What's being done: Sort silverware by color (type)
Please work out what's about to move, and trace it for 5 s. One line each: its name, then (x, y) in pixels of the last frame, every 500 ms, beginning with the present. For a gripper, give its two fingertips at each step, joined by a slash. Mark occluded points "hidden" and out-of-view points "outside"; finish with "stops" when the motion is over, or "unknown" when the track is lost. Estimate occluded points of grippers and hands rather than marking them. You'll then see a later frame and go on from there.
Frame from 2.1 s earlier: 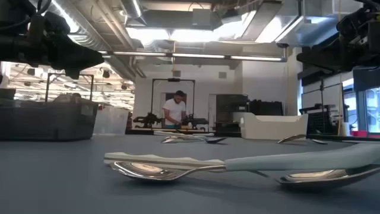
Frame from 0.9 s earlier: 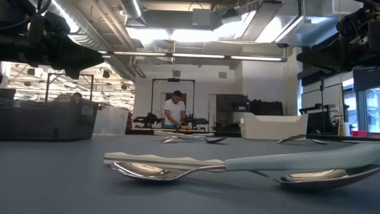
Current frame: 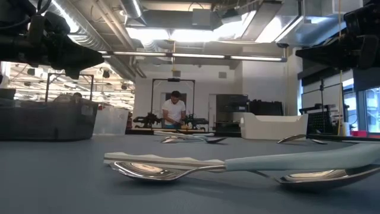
all-metal spoon: (310, 139) (310, 139) (310, 139) (310, 139) (310, 139) (310, 139) (298, 128) (282, 112) (267, 96) (271, 111) (269, 115)
robot's left gripper: (103, 60)/(101, 56) (104, 59)/(102, 56) (106, 43)/(105, 40) (111, 44)/(110, 40) stops
robot's right gripper: (297, 54)/(297, 54) (300, 48)/(300, 48) (283, 60)/(283, 60) (299, 87)/(299, 88) (310, 125)/(312, 126) (311, 146)/(310, 145) (292, 132)/(292, 132) (260, 97)/(260, 97) (258, 95)/(258, 95) (266, 114)/(266, 114) (269, 118)/(269, 118)

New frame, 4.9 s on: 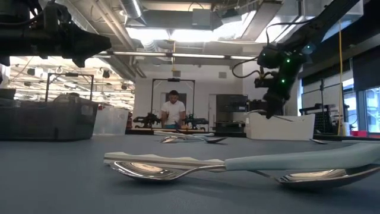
robot's right gripper: (268, 117)/(268, 117) (266, 106)/(268, 105) (221, 84)/(222, 85) (201, 115)/(203, 113) (208, 132)/(209, 130) (209, 137)/(210, 136) (212, 140)/(212, 140) (202, 132)/(202, 132) (196, 128)/(196, 128) (195, 128)/(196, 127) (200, 132)/(200, 132)

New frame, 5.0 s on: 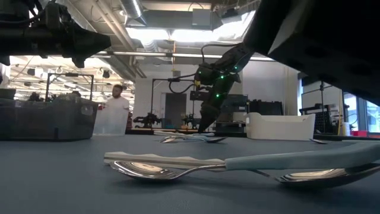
all-metal fork: (205, 136) (205, 136) (205, 136) (206, 129) (215, 111) (242, 94) (266, 90) (277, 111) hidden hidden hidden
robot's left gripper: (111, 43)/(110, 39) (111, 44)/(110, 40) (111, 44)/(110, 40) (111, 43)/(110, 40) (111, 44)/(110, 40) (111, 44)/(110, 40) (111, 43)/(110, 39) (111, 43)/(110, 39) (111, 43)/(110, 39) (111, 39)/(110, 35) (107, 24)/(104, 19)
robot's right gripper: (200, 132)/(200, 132) (203, 137)/(203, 137) (205, 140)/(205, 140) (205, 134)/(205, 134) (207, 102)/(207, 102) (234, 74)/(234, 74) (268, 92)/(268, 92) (275, 113)/(275, 113) (276, 108)/(279, 108) (273, 80)/(274, 84) (304, 56)/(299, 66)

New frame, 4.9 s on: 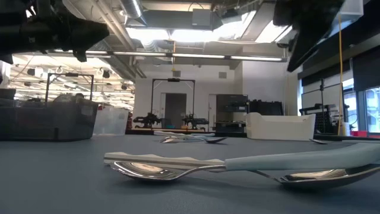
robot's left gripper: (109, 31)/(107, 26) (104, 13)/(100, 7) (117, 17)/(112, 11) (117, 20)/(112, 14) (117, 12)/(113, 6) (118, 8)/(114, 2) (117, 4)/outside (118, 10)/(114, 4) (119, 18)/(115, 12) (120, 33)/(117, 29) (118, 65)/(115, 61)
robot's right gripper: (295, 62)/(292, 70) (336, 36)/(323, 48) (352, 35)/(334, 51) outside outside outside outside outside (358, 84)/(358, 84) (255, 65)/(255, 65) (252, 84)/(252, 84)

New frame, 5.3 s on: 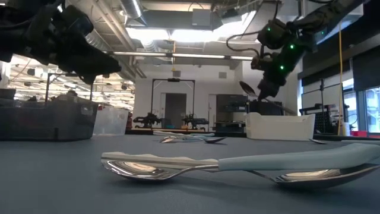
white-handled utensil: (190, 137) (190, 137) (190, 137) (190, 137) (190, 137) (189, 137) (187, 129) (175, 100) (131, 82) (97, 87) (80, 115)
robot's left gripper: (121, 68)/(119, 63) (133, 60)/(132, 56) (147, 51)/(147, 47) (170, 94)/(173, 93) (181, 129)/(181, 130) (178, 135)/(177, 136) (174, 137)/(174, 137) (164, 102)/(164, 102) (131, 82)/(132, 82) (99, 91)/(100, 91) (86, 98)/(88, 99)
robot's right gripper: (259, 99)/(259, 98) (264, 104)/(266, 103) (230, 75)/(232, 77) (222, 65)/(222, 66) (226, 74)/(225, 75) (226, 75)/(225, 76) (227, 76)/(226, 77) (227, 79)/(228, 80) (229, 83)/(230, 83) stops

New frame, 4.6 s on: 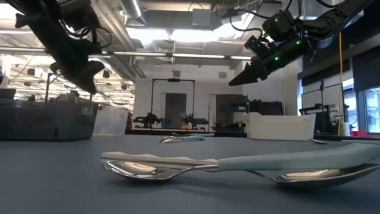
white-handled utensil: (90, 89) (77, 122) hidden hidden hidden hidden hidden hidden hidden hidden hidden
blue-handled utensil: (183, 140) (183, 140) (183, 140) (183, 140) (183, 140) (183, 139) (181, 132) (162, 77) (112, 51) (68, 80) hidden
robot's left gripper: (94, 92)/(95, 93) (87, 99)/(89, 100) (126, 81)/(130, 81) (165, 74)/(166, 72) (189, 111)/(194, 111) (189, 142)/(194, 143) (192, 137)/(193, 137) (176, 77)/(177, 77) (132, 50)/(132, 49) (79, 79)/(79, 80) (68, 98)/(69, 101)
robot's right gripper: (229, 84)/(231, 84) (229, 84)/(230, 83) (229, 83)/(230, 83) (228, 79)/(226, 80) (233, 90)/(230, 88) (237, 96)/(234, 94) (237, 96)/(233, 94) (240, 101)/(237, 98) (239, 98)/(236, 97) (238, 97)/(235, 95) (235, 94)/(232, 92)

